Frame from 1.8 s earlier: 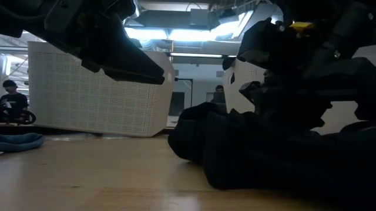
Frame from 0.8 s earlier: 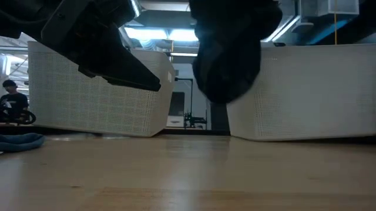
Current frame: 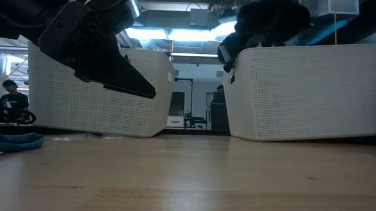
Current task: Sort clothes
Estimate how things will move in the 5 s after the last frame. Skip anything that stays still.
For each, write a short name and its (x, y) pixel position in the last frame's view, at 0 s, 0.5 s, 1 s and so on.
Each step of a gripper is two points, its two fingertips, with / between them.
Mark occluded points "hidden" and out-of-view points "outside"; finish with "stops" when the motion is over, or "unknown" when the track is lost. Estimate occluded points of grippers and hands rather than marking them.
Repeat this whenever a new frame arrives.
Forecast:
blue sock: (18, 142) (18, 142) (18, 142) (18, 142) (18, 142) (18, 142) (20, 138) (34, 118) (48, 98) (128, 49) (143, 28)
robot's left gripper: (155, 94)/(152, 91) (155, 94)/(153, 91) (155, 94)/(152, 91) (157, 95)/(157, 89) (162, 83)/(158, 82) (25, 107)/(5, 107) outside outside (93, 59)/(93, 58) outside outside
robot's right gripper: (269, 10)/(270, 9) (294, 68)/(295, 67) (289, 56)/(296, 54) (267, 27)/(269, 36) (265, 31)/(253, 47) (242, 52)/(229, 63) (240, 53)/(228, 63) (241, 56)/(229, 65) (243, 58)/(230, 68) stops

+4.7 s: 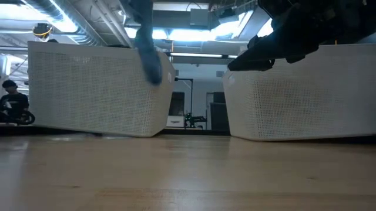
blue sock: (146, 34) (141, 23) (147, 41) hidden hidden hidden hidden hidden hidden hidden hidden
robot's left gripper: outside outside (147, 25)/(149, 25) (143, 40)/(148, 37) (135, 10)/(137, 1) (62, 35)/(58, 22) outside outside outside outside (50, 36)/(49, 35)
robot's right gripper: (243, 59)/(230, 69) (243, 60)/(230, 69) (245, 63)/(232, 71) (245, 63)/(232, 72) (245, 64)/(232, 73) (245, 64)/(232, 73) (243, 65)/(231, 73) (243, 65)/(231, 73) (243, 66)/(231, 74) (239, 75)/(227, 81) (239, 75)/(227, 81)

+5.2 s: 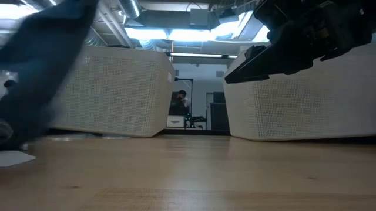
blue sock: (42, 64) (114, 33) (124, 29) (129, 37) (128, 44) stops
robot's left gripper: (91, 2)/(90, 2) outside outside (133, 15)/(133, 15) (132, 55)/(135, 55) (126, 41)/(133, 40) (124, 10)/outside (97, 14)/outside (37, 62)/(28, 54) outside outside

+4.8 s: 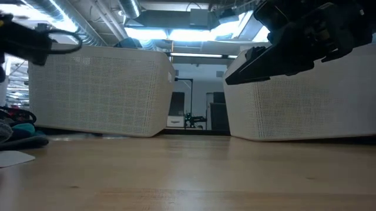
dark sock with teal patch: (19, 131) (23, 118) (27, 104) (80, 46) (116, 12) (98, 22) hidden hidden hidden hidden hidden
gray sock with blue toe: (21, 144) (23, 142) (24, 141) (41, 147) stops
robot's left gripper: outside outside outside (86, 27)/(86, 27) (113, 1)/(113, 1) (94, 25)/(94, 25) (86, 43)/(87, 43) (87, 44)/(93, 46) (117, 16)/(118, 8) (119, 2)/outside (46, 56)/(18, 33)

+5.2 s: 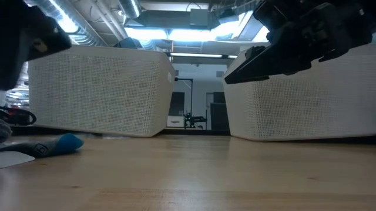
white paper tag: (12, 158) (14, 157) (16, 155) (19, 155) (23, 155) stops
robot's left gripper: (8, 83)/outside outside outside (48, 51)/(48, 51) outside (112, 4)/(113, 4) (89, 23)/(91, 24) (89, 34)/(96, 36) (118, 27)/(123, 24) (124, 18)/(124, 10) (108, 53)/(105, 47)

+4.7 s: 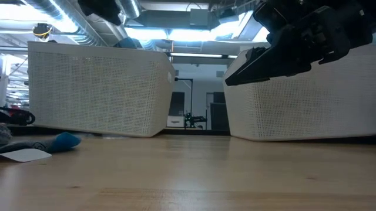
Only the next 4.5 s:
gray sock with blue toe: (41, 145) (41, 145) (39, 145) (45, 145) (52, 142) (115, 64) (107, 46) (97, 34) hidden hidden
white paper tag: (25, 155) (25, 155) (25, 155) (26, 156) (34, 155) stops
robot's left gripper: (120, 24)/(119, 15) (92, 84)/(86, 83) (45, 152)/(30, 159) (46, 164)/(36, 170) (67, 147)/(67, 147) (132, 48)/(132, 48) (128, 6)/(128, 6) (98, 25)/(98, 25) (93, 46)/(94, 47) (92, 46)/(100, 46)

